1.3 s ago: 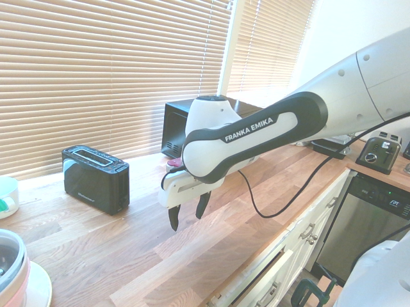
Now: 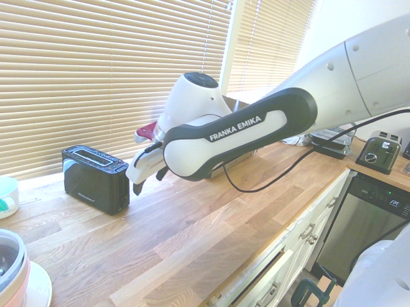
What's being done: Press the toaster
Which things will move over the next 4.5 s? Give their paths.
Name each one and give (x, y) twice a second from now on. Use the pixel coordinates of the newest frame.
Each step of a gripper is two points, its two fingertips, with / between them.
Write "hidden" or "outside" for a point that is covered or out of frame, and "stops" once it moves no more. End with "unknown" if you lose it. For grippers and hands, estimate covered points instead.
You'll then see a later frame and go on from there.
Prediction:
black toaster lever: (124, 180) (124, 180) (124, 180) (124, 180) (124, 180) (124, 180) (124, 180) (124, 180) (124, 184) (124, 189)
robot gripper: (137, 195)/(160, 180) (113, 184)/(136, 170) (110, 177)/(134, 164) (114, 174)/(128, 166) (118, 170)/(124, 166) (122, 164)/(124, 163) (123, 171)/(125, 170) (124, 178)/(126, 176) (123, 183)/(125, 182) (122, 188)/(124, 186)

